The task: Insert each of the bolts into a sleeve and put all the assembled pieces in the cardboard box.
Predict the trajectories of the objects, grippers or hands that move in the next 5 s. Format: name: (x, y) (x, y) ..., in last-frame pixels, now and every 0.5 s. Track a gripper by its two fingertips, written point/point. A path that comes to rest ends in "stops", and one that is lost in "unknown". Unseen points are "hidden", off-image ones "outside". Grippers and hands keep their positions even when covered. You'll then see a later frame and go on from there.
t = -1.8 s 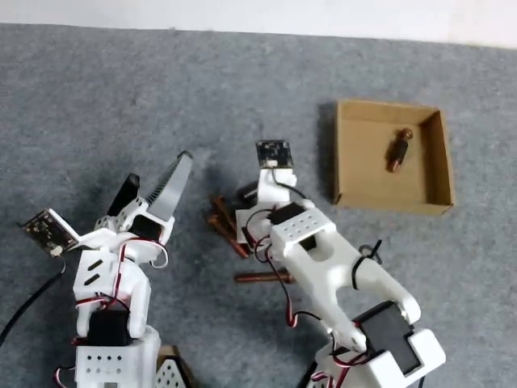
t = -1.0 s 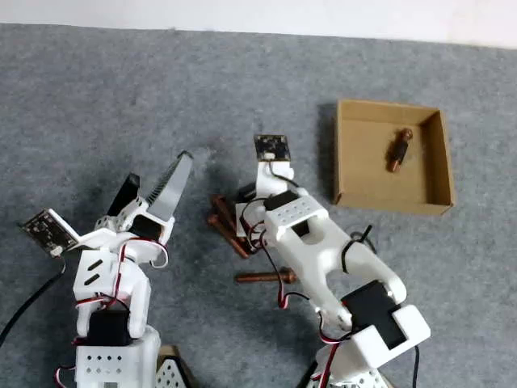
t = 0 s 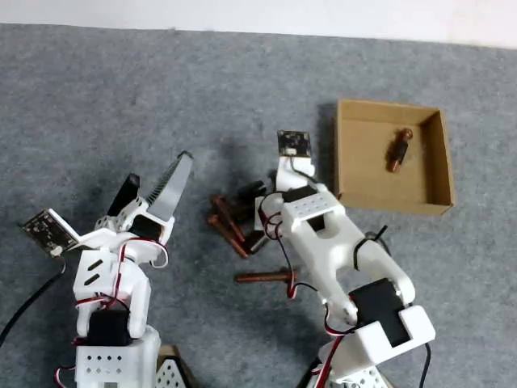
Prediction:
left gripper: (134, 175)/(187, 153) (134, 175)/(187, 153) (134, 175)/(187, 153) (134, 175)/(187, 153) (134, 175)/(187, 153) (134, 175)/(187, 153) (134, 175)/(187, 153) (134, 175)/(187, 153) (134, 175)/(187, 153) (134, 175)/(187, 153) (149, 179)/(207, 166)
right gripper: (277, 213)/(309, 214) (277, 215)/(309, 211) (279, 215)/(311, 209) (280, 215)/(313, 209) (287, 215)/(321, 210) (282, 218)/(313, 205) (271, 221)/(297, 202) (275, 217)/(293, 203) (271, 213)/(285, 203) (259, 210)/(273, 200) (285, 194)/(301, 189)

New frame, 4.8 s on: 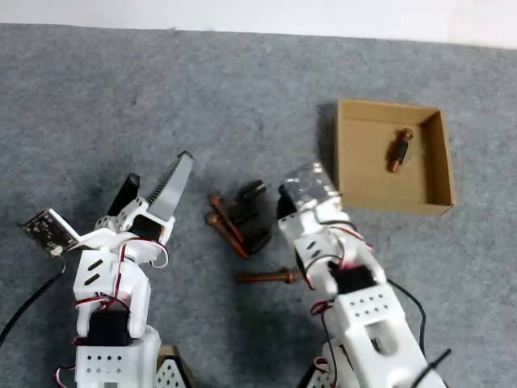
black sleeve: (290, 195) (299, 196) (326, 186) (342, 181) (340, 192) (337, 203) (337, 203) (339, 204) (349, 207) stops
left gripper: (134, 175)/(187, 153) (170, 186)/(238, 185) (197, 207)/(266, 226) (213, 220)/(284, 249) (213, 220)/(284, 249) (208, 217)/(278, 244) (198, 212)/(268, 234) (197, 211)/(267, 234) (194, 210)/(264, 231) (180, 207)/(251, 220) (179, 207)/(250, 220)
right gripper: (282, 194)/(297, 188) (291, 195)/(306, 191) (317, 185)/(334, 183) (333, 179)/(352, 179) (331, 191)/(349, 190) (328, 202)/(346, 200) (328, 202)/(346, 200) (330, 203)/(348, 202) (339, 206)/(358, 206) stops

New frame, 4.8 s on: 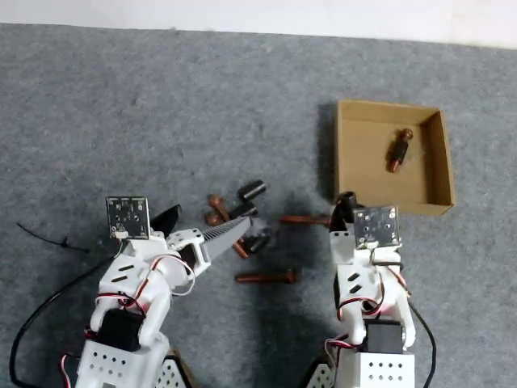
copper bolt: (228, 220) (228, 220) (228, 220) (228, 220) (228, 220) (228, 220) (228, 220) (228, 220) (228, 220) (223, 220) (217, 220)
left gripper: (179, 207)/(250, 220) (180, 207)/(251, 220) (181, 207)/(252, 221) (182, 207)/(253, 222) (182, 208)/(253, 223) (179, 234)/(254, 239) (182, 234)/(256, 237) (186, 231)/(257, 227) (189, 227)/(256, 217) (193, 226)/(241, 215) (195, 225)/(220, 219)

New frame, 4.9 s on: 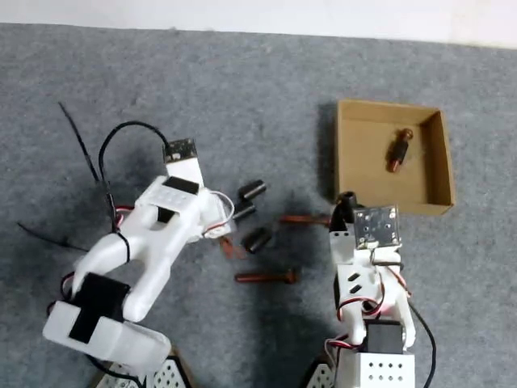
copper bolt: (217, 220) hidden hidden hidden (187, 167) (187, 166) (145, 153) (174, 161) (176, 164) (192, 184) (204, 204)
copper bolt: (221, 236) (212, 237) (202, 238) (194, 222) (186, 206) (184, 202) (149, 190) (174, 196) (176, 199) (187, 218) (195, 232)
left gripper: (195, 226)/(221, 218) (195, 224)/(216, 220) (195, 223)/(210, 221) (188, 205)/(203, 204) (181, 188)/(196, 187) (179, 183)/(195, 183) (142, 169)/(157, 166) (168, 178)/(183, 177) (169, 181)/(184, 180) (183, 201)/(198, 200) (188, 215)/(219, 217)

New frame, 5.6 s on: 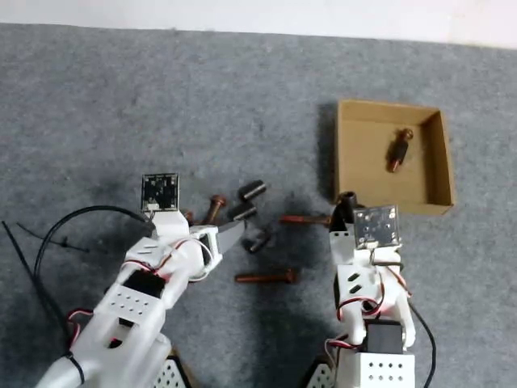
copper bolt: (196, 234) (192, 236) (192, 236) (192, 236) (192, 236) (192, 236) (192, 236) (192, 236) (192, 236) (192, 236) (186, 238)
left gripper: (182, 221)/(244, 223) (160, 221)/(223, 202) (157, 226)/(220, 201) (157, 226)/(219, 198) (157, 234)/(219, 209) (158, 241)/(220, 221) (160, 247)/(221, 222) (160, 244)/(215, 215) (161, 242)/(213, 212) (161, 241)/(213, 211) (161, 236)/(200, 213)

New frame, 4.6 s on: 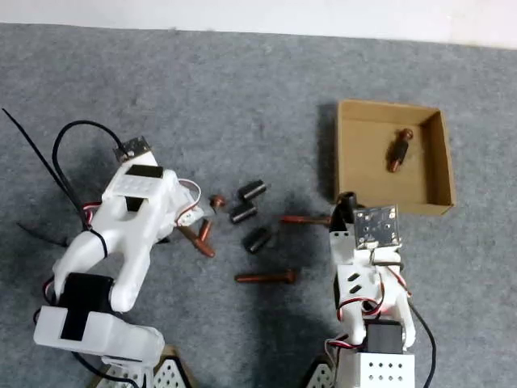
copper bolt: (192, 236) (184, 238) (176, 240) (170, 237) (169, 211) (168, 187) (168, 186) (168, 186) (168, 186) (168, 188) (169, 190)
left gripper: (162, 241)/(212, 210) (161, 235)/(197, 214) (160, 229)/(182, 218) (159, 220)/(170, 217) (157, 197)/(169, 194) (153, 178)/(166, 172) (153, 177)/(166, 171) (153, 177)/(166, 171) (153, 177)/(166, 171) (154, 179)/(166, 173) (154, 181)/(166, 176)

